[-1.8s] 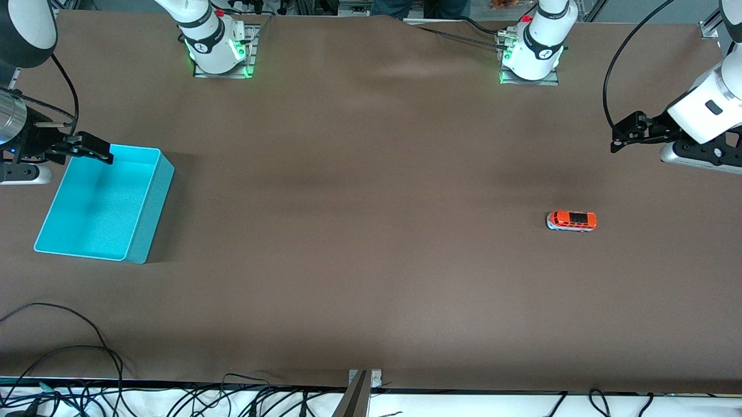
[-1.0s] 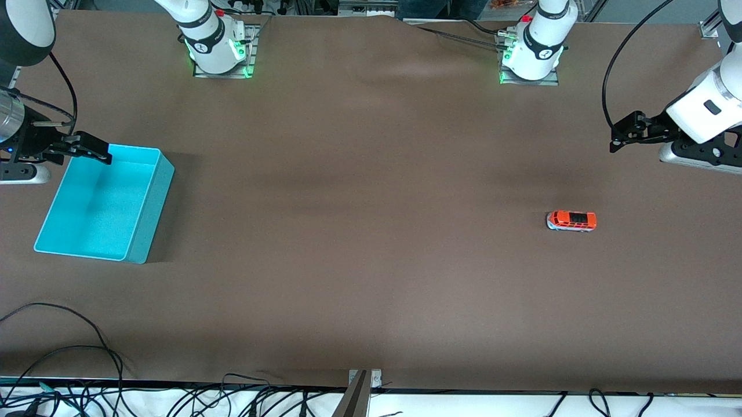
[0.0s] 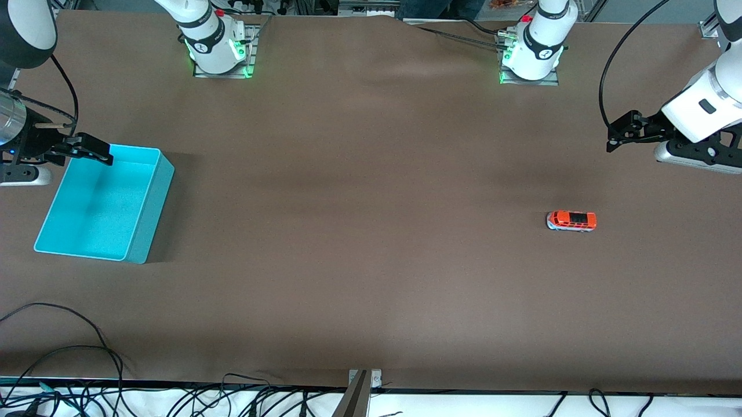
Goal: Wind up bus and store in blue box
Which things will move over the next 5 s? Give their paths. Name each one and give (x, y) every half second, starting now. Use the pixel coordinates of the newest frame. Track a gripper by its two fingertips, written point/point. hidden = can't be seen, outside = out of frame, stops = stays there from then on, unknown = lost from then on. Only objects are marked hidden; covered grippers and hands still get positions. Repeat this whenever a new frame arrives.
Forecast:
robot's left gripper: (611, 147)/(656, 156) (610, 146)/(655, 157) (614, 143)/(657, 164) (634, 158)/(670, 190) (640, 177)/(661, 214) (613, 205)/(621, 240) (587, 206)/(589, 237) (577, 204)/(578, 234) (572, 208)/(573, 229) (568, 214)/(569, 230) (564, 213)/(565, 229)

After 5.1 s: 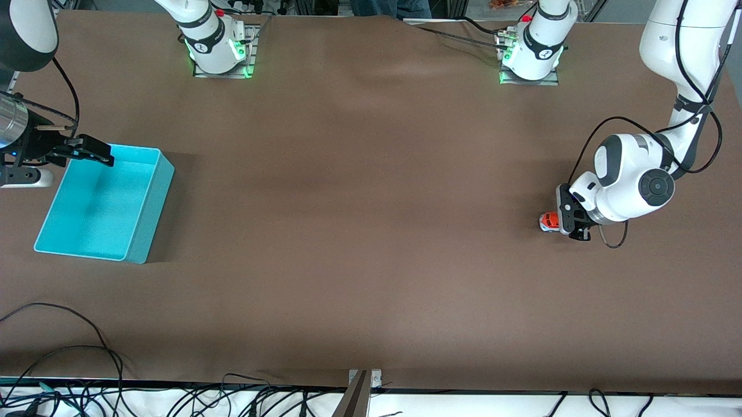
orange toy bus: (563, 222) (582, 221) (604, 219) (621, 217) (633, 216) (641, 215) (645, 215) (642, 213) (577, 212) (471, 213) (365, 213)
robot's left gripper: (564, 213)/(566, 229) (582, 212)/(585, 228) (606, 210)/(608, 225) (623, 209)/(625, 224) (636, 208)/(638, 224) (644, 208)/(647, 223) (649, 207)/(652, 223) (641, 200)/(646, 226) (661, 196)/(665, 228) (644, 202)/(651, 236) (599, 199)/(609, 233)

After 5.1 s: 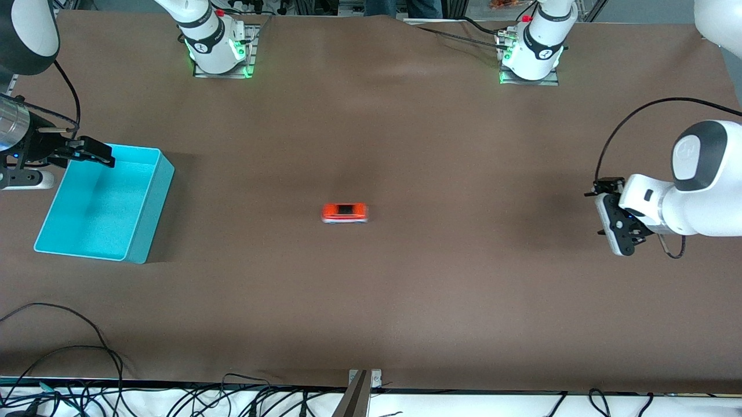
orange toy bus: (344, 213) (181, 215) (189, 219) stops
robot's left gripper: (590, 195)/(602, 230) (554, 174)/(572, 208) (556, 146)/(582, 181) (578, 145)/(615, 174) (598, 151)/(646, 166) (612, 142)/(659, 152) (624, 143)/(673, 151) (623, 142)/(672, 151) (621, 138)/(669, 144) (624, 139)/(673, 145) (627, 141)/(675, 146)
robot's right gripper: (68, 163)/(111, 163) (69, 164)/(112, 164) (69, 165)/(111, 164) (69, 165)/(111, 164) (67, 164)/(109, 164) (72, 165)/(114, 164) (97, 170)/(136, 168) (127, 180)/(163, 178) (145, 185)/(179, 183) (163, 183)/(194, 187) (171, 191)/(194, 207)

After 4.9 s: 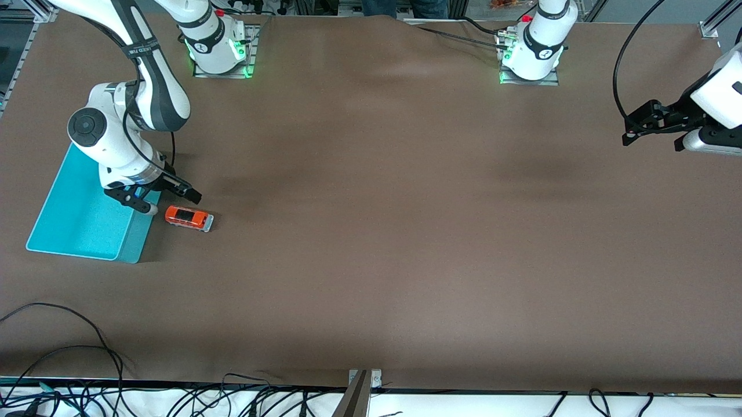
orange toy bus: (189, 219) (189, 219) (189, 219) (189, 219) (188, 221) (187, 222) (169, 205) (141, 189) (75, 180) (83, 187) (90, 192)
robot's right gripper: (171, 188)/(196, 201) (181, 195)/(192, 219) (185, 200)/(189, 227) (188, 206)/(191, 233) (190, 212)/(193, 233) (188, 215)/(193, 230) (167, 198)/(179, 209) (137, 183)/(155, 189) (71, 175)/(92, 178) (77, 185)/(96, 187) (87, 187)/(105, 190)

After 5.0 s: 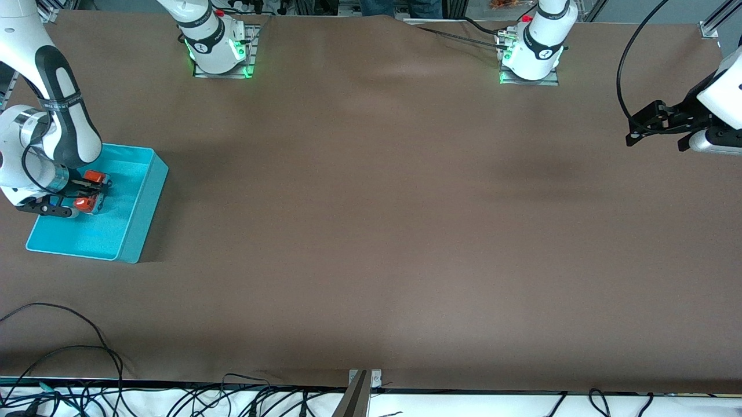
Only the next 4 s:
robot's right gripper: (87, 188)/(106, 190) (88, 190)/(115, 194) (62, 186)/(96, 191) (40, 169)/(77, 174) (8, 130)/(51, 136) (16, 115)/(59, 120) (56, 112)/(98, 120) (87, 119)/(128, 126) (86, 120)/(128, 124)

